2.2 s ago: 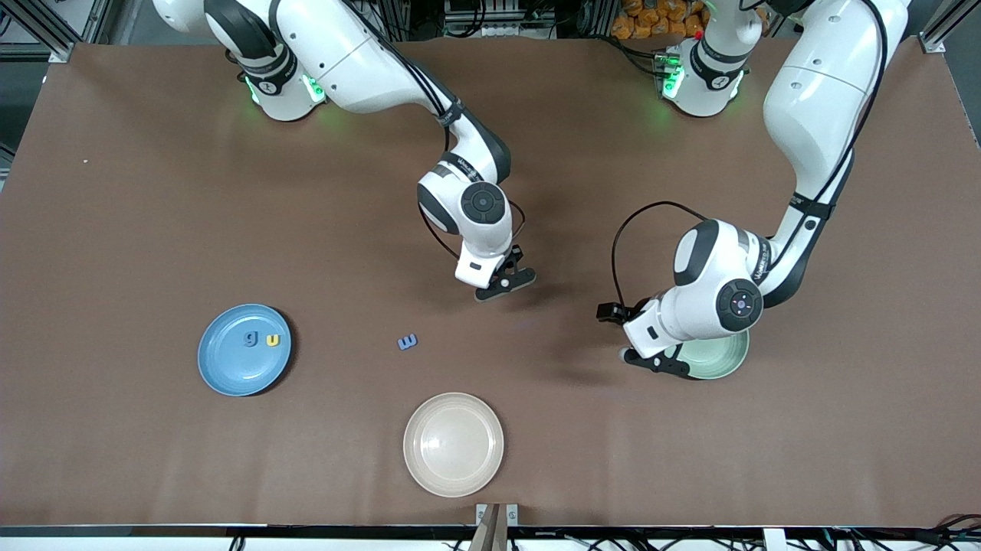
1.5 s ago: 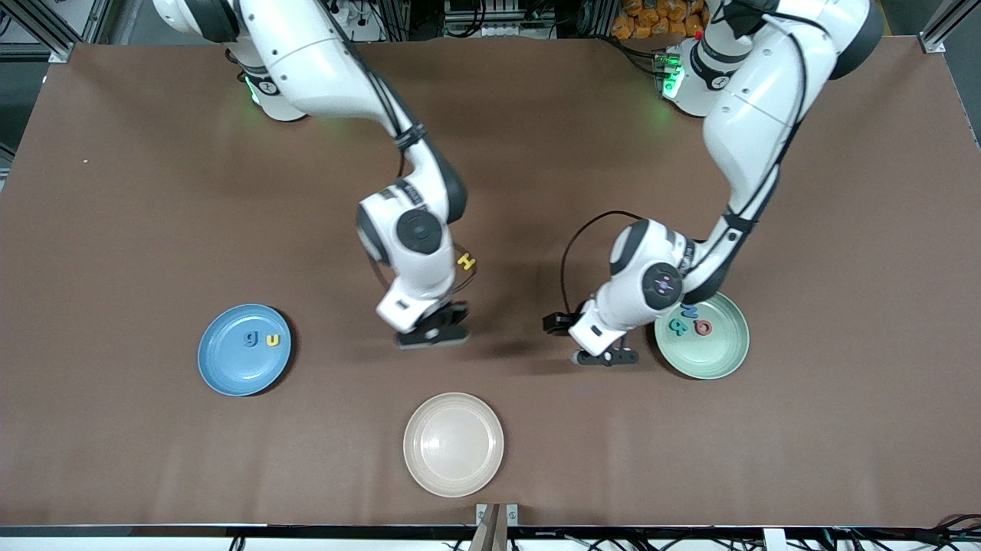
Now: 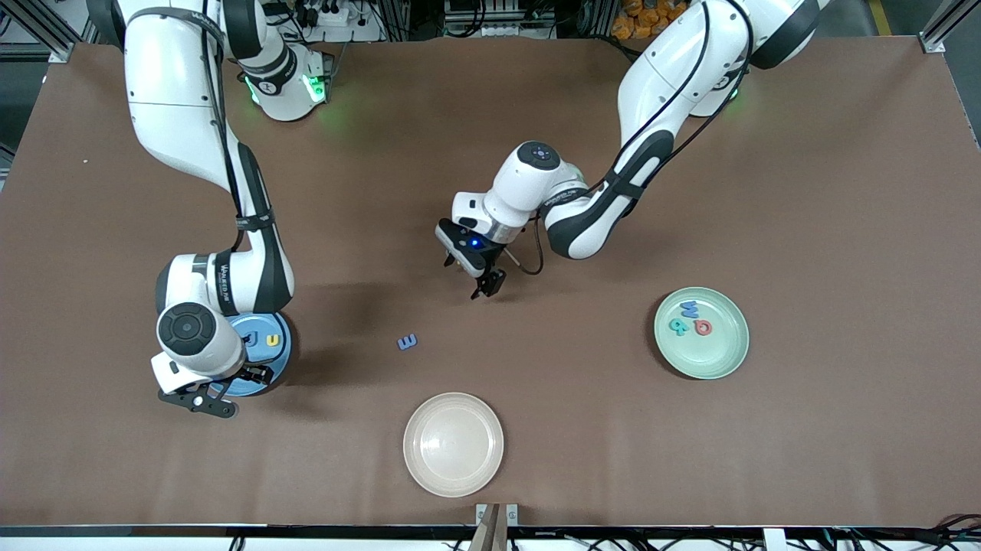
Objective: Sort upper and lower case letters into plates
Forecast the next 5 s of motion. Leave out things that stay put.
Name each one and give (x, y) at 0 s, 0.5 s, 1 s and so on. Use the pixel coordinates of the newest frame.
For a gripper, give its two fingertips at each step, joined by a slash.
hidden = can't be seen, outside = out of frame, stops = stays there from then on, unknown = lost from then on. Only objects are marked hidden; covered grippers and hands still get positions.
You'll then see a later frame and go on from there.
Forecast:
yellow letter H: hidden (466, 262) (466, 262) (466, 262) (466, 262) (466, 262) (466, 262) (466, 262) (485, 281) (510, 305) hidden
robot's left gripper: (447, 265)/(472, 295) (454, 252)/(480, 280) (459, 246)/(482, 275) (461, 247)/(480, 272) (460, 252)/(474, 271) (459, 254)/(473, 271) (455, 255)/(470, 271) (456, 259)/(465, 269) (465, 272)/(474, 282) (503, 307)/(513, 317) (563, 301)/(574, 310)
robot's right gripper: (219, 367)/(258, 379) (217, 366)/(260, 378) (219, 365)/(262, 376) (219, 364)/(262, 376) (219, 364)/(262, 376) (221, 364)/(264, 376) (221, 364)/(264, 376) (221, 364)/(265, 375) (228, 364)/(271, 375) (278, 359)/(317, 374) (348, 335)/(380, 359)

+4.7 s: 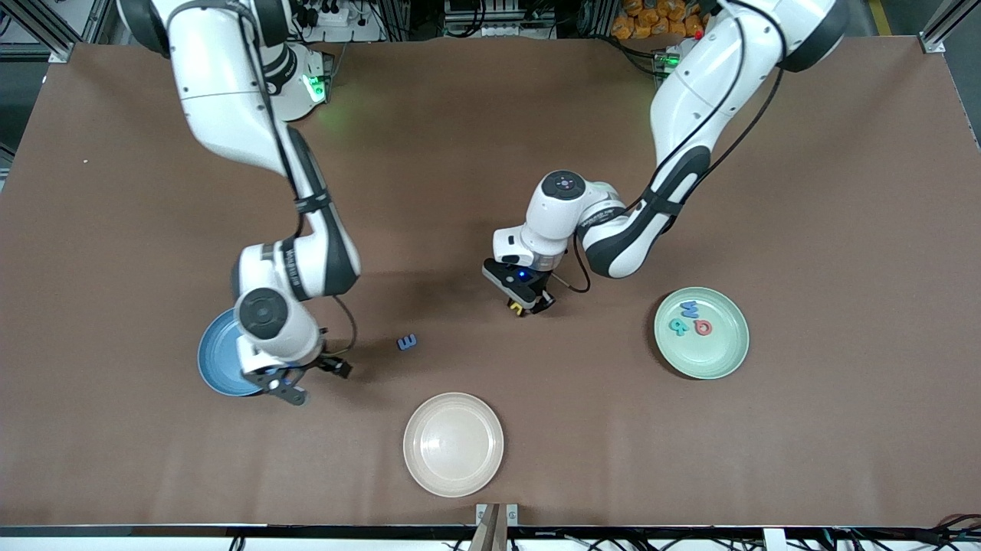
yellow letter H: (517, 308) hidden hidden hidden hidden (714, 317) stops
robot's left gripper: (510, 305)/(520, 314) (605, 302)/(616, 312) (686, 301)/(695, 313) (719, 299)/(728, 311) (714, 299)/(724, 313) (722, 302)/(748, 337) (733, 329)/(770, 360) (734, 333)/(778, 356) (733, 331)/(781, 352) (727, 331)/(776, 350) (742, 336)/(794, 349)
robot's right gripper: (300, 353)/(337, 371) (362, 329)/(390, 356) (380, 322)/(399, 356) (392, 322)/(410, 356) (397, 325)/(413, 354) (405, 337)/(411, 346) (386, 347)/(394, 356) (288, 356)/(298, 363) (263, 345)/(274, 351) (198, 365)/(210, 369) (208, 361)/(238, 369)

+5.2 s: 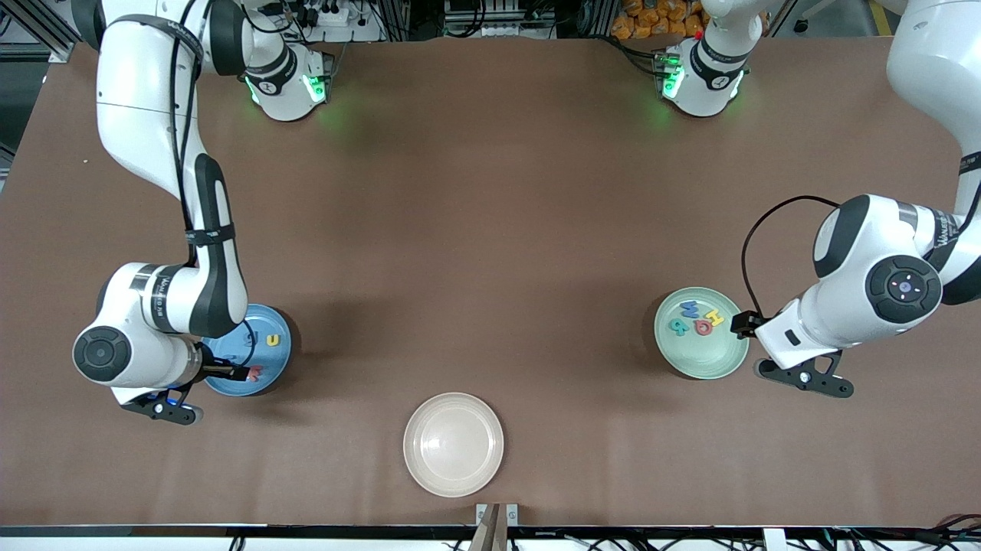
robot's left gripper: (742, 336)/(794, 349) (734, 334)/(787, 346) (757, 329)/(811, 335) (772, 308)/(829, 310) (781, 284)/(839, 286) (794, 267)/(855, 268) (826, 259)/(890, 257) (827, 259)/(890, 258) (823, 255)/(887, 253) (807, 251)/(871, 252) (808, 250)/(872, 251)
robot's right gripper: (202, 361)/(241, 371) (198, 371)/(240, 383) (118, 383)/(164, 401) (138, 378)/(183, 395) (144, 351)/(192, 357) (122, 323)/(171, 322) (83, 248)/(140, 242) (29, 198)/(92, 194) (10, 187)/(74, 187) stops

